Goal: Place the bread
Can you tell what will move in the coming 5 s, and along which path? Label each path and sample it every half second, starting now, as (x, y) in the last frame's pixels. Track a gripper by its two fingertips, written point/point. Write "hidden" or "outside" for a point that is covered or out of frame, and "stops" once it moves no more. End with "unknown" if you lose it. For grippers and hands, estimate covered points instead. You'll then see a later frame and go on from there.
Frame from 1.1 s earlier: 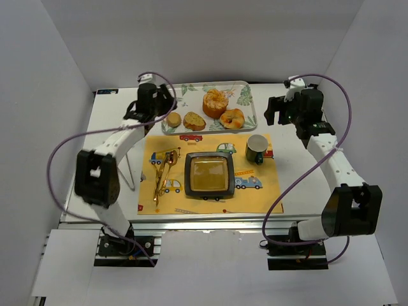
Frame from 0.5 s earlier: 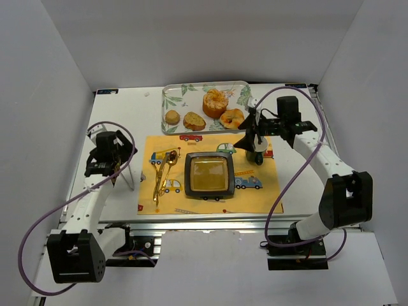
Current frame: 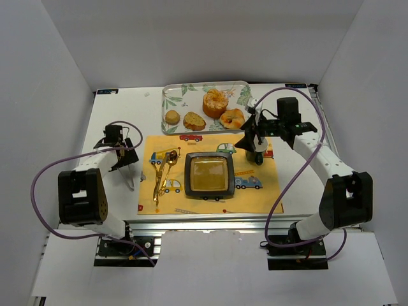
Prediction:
metal tongs: (124, 167) (125, 167) (140, 153) (164, 121) (184, 111) (192, 109) (193, 108) (193, 108) (194, 104) (194, 105) (196, 108)
robot's left gripper: (117, 168)/(132, 162) (121, 172)/(133, 167) (130, 151)/(132, 149) (158, 125)/(165, 122) (182, 117)/(189, 112) (190, 115)/(197, 110) (192, 113)/(198, 108) (191, 114)/(198, 109) (189, 108)/(196, 104) (191, 111)/(198, 107) (193, 115)/(199, 111)
robot's right gripper: (235, 144)/(241, 128) (240, 141)/(247, 126) (242, 140)/(249, 125) (242, 140)/(250, 124) (245, 140)/(253, 125) stops

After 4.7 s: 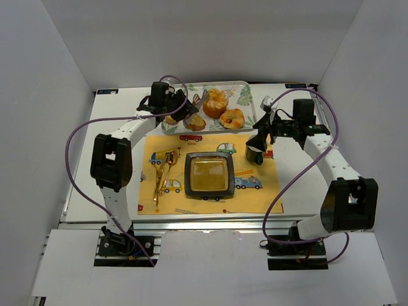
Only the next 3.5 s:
metal tongs: (195, 108) (196, 108) (194, 106) (187, 111) (186, 163) (183, 168) (168, 148) (135, 138)
large round orange bread: (215, 103) (216, 103) (215, 98) (211, 96) (216, 154) (213, 164) stops
robot's left gripper: (192, 115)/(198, 111) (194, 114)/(200, 110) (194, 112)/(196, 111) (184, 119)/(186, 118) (184, 170)/(185, 169) (181, 175)/(185, 170) (169, 147)/(169, 147) (127, 165)/(129, 164)

